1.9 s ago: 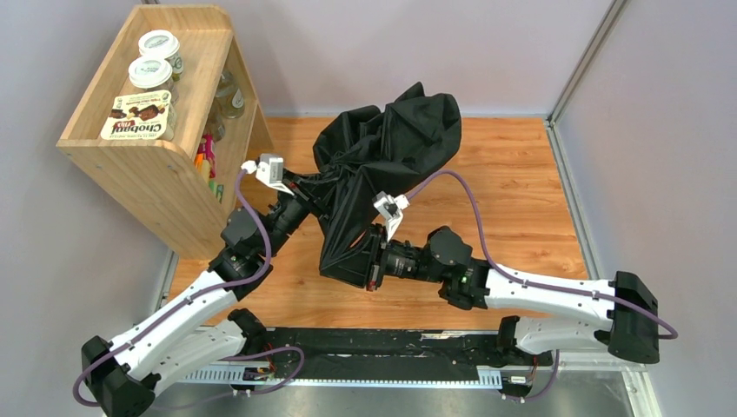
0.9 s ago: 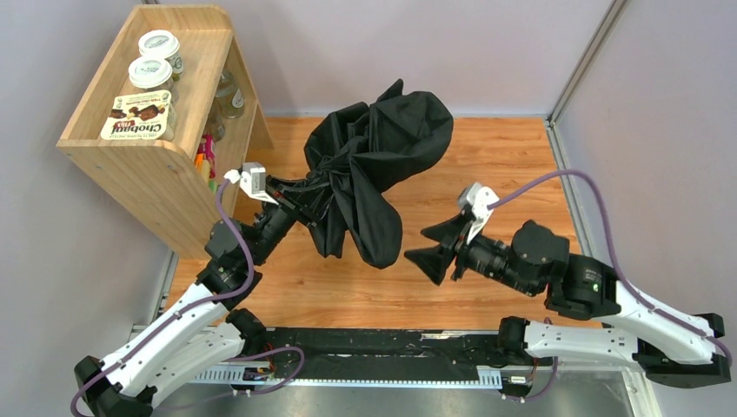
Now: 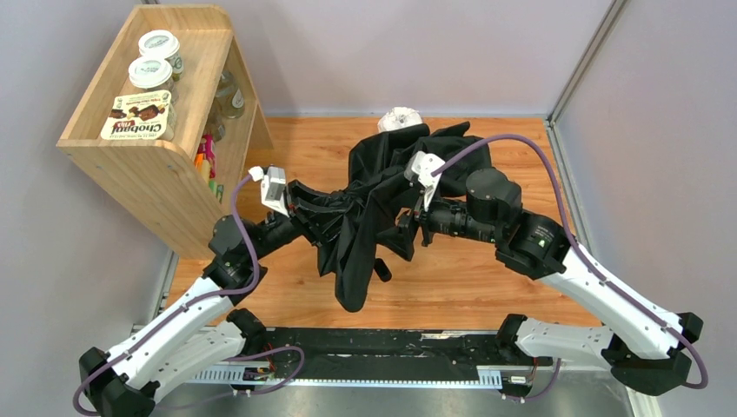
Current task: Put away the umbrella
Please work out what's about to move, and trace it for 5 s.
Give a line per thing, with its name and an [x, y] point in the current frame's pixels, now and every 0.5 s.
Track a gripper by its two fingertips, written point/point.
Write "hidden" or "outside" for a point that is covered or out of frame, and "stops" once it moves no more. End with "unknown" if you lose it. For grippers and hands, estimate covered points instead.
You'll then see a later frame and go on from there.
black folding umbrella: [391, 197] [382, 191] [368, 177] [353, 163] [342, 154] [354, 168] [370, 184] [377, 216] [370, 222] [402, 179] [437, 131]
robot's left gripper: [359, 201]/[362, 208] [366, 202]/[367, 211] [364, 191]/[366, 199] [359, 176]/[361, 184] [352, 161]/[354, 171] [354, 171]/[354, 183] [376, 186]/[376, 207] [340, 187]/[354, 197] [326, 202]/[343, 206] [317, 211]/[333, 211] [299, 214]/[313, 216]
robot's right gripper: [374, 236]/[390, 201] [362, 236]/[375, 200] [346, 224]/[357, 192] [339, 210]/[346, 176] [328, 199]/[331, 165] [331, 202]/[330, 192] [355, 218]/[356, 207] [384, 226]/[384, 226] [384, 230]/[384, 229] [425, 175]/[425, 174] [431, 140]/[431, 140]

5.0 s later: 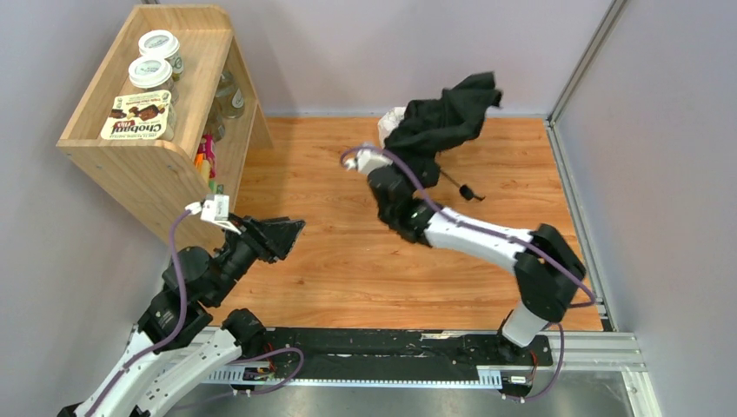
black folding umbrella: [440, 127] [382, 211] [374, 218] [370, 224] [370, 226] [374, 226] [379, 227] [376, 229] stops
robot's left gripper: [292, 217]/[305, 219] [286, 244]/[298, 243] [308, 266]/[321, 258] [329, 257]/[339, 241] [335, 259]/[343, 239] [344, 251]/[345, 249] [339, 252]/[340, 251] [338, 254]/[339, 252] [337, 254]/[338, 253] [327, 254]/[333, 245] [312, 251]/[319, 243]
robot's right gripper: [419, 158]/[419, 158] [377, 261]/[378, 261] [362, 262]/[362, 262] [357, 270]/[357, 270] [357, 270]/[357, 270] [360, 271]/[363, 266] [350, 257]/[367, 231] [338, 282]/[350, 248] [358, 260]/[371, 230] [351, 260]/[367, 239] [348, 257]/[360, 245]

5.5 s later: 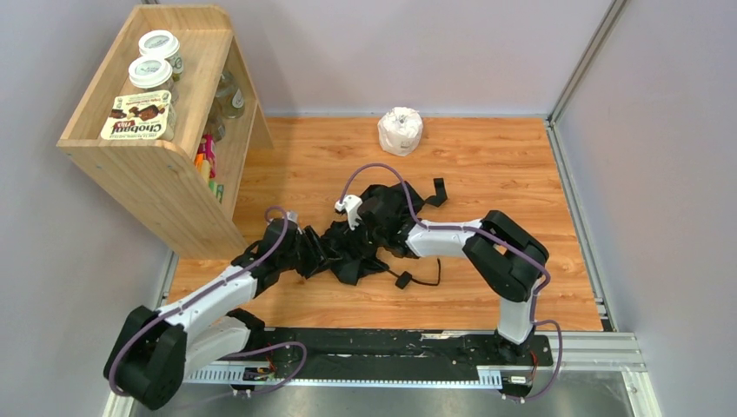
black folding umbrella: [371, 234] [383, 240] [379, 244] [379, 245] [379, 246] [382, 245] [388, 243] [393, 241] [389, 239] stops
robot's left gripper: [330, 264]/[340, 256] [344, 261]/[345, 261] [344, 273]/[344, 273] [339, 273]/[339, 273] [336, 268]/[339, 266] [332, 253]/[341, 247] [353, 244]/[361, 236] [350, 242]/[358, 234] [349, 237]/[360, 229] [346, 232]/[354, 227] [346, 216]/[355, 210]
robot's right gripper: [350, 252]/[354, 247] [365, 256]/[368, 253] [355, 272]/[373, 257] [355, 278]/[369, 262] [357, 271]/[360, 268] [370, 271]/[374, 269] [372, 263]/[374, 261] [371, 260]/[374, 257] [369, 252]/[373, 247] [368, 246]/[372, 242] [370, 244]/[374, 239]

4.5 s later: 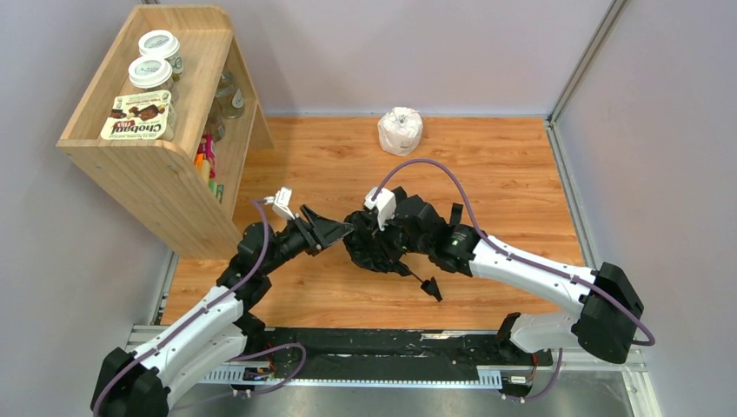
black folding umbrella: [388, 235] [391, 233] [394, 233] [397, 233] [394, 235] [385, 219] [368, 180] [355, 150] [354, 146] [345, 133] [351, 140]
robot's left gripper: [345, 231]/[353, 226] [347, 215]/[356, 209] [360, 224]/[371, 218] [357, 222]/[370, 220] [364, 221]/[375, 215] [369, 206]/[371, 205] [332, 155]/[336, 158] [326, 148]/[330, 151] [325, 146]/[328, 148] [318, 133]/[318, 134] [324, 137]/[322, 136]
robot's right gripper: [369, 246]/[373, 242] [370, 243]/[374, 238] [381, 247]/[385, 242] [383, 243]/[387, 238] [376, 244]/[380, 238] [369, 243]/[389, 221] [373, 220]/[393, 208] [355, 214]/[377, 191] [346, 208]/[359, 186] [342, 222]/[343, 219] [348, 228]/[348, 228]

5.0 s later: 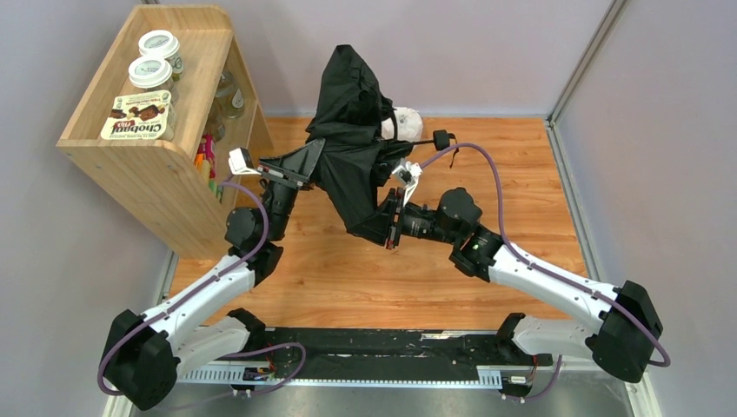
black folding umbrella: [351, 141] [367, 145] [375, 151] [378, 158] [378, 172] [386, 172] [376, 184] [379, 210] [376, 220] [372, 219] [370, 209]
robot's left gripper: [323, 138]/[321, 136] [337, 152]/[333, 148] [346, 157]/[342, 153] [354, 174]/[350, 170] [363, 193]/[360, 189] [369, 175]/[366, 171] [356, 174]/[355, 171] [358, 198]/[358, 194] [355, 205]/[356, 202] stops
robot's right gripper: [347, 229]/[347, 229] [353, 201]/[353, 201] [353, 207]/[353, 207] [363, 188]/[363, 188] [368, 196]/[368, 196] [384, 220]/[393, 223] [435, 222]/[458, 227] [364, 208]/[380, 190] [358, 234]/[377, 204] [355, 245]/[373, 210] [354, 236]/[373, 200]

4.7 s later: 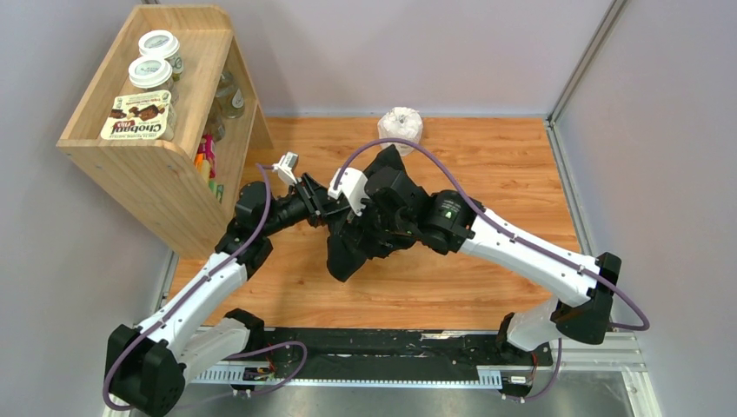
black folding umbrella: [371, 214] [370, 204] [367, 208] [366, 219] [372, 215] [378, 215] [382, 216] [361, 218] [357, 222] stops
robot's left gripper: [355, 204]/[357, 200] [355, 201]/[357, 197] [354, 204]/[356, 200] [357, 216]/[360, 211] [309, 161]/[323, 166] [294, 214]/[304, 217] [283, 258]/[291, 258] [303, 268]/[308, 264] [317, 274]/[325, 259] [313, 248]/[316, 229] [325, 237]/[331, 220]
robot's right gripper: [354, 240]/[373, 205] [353, 229]/[371, 194] [350, 227]/[363, 196] [355, 231]/[358, 223] [391, 195]/[397, 188] [424, 145]/[429, 140] [372, 233]/[374, 227] [343, 246]/[347, 240] [337, 249]/[341, 243] stops

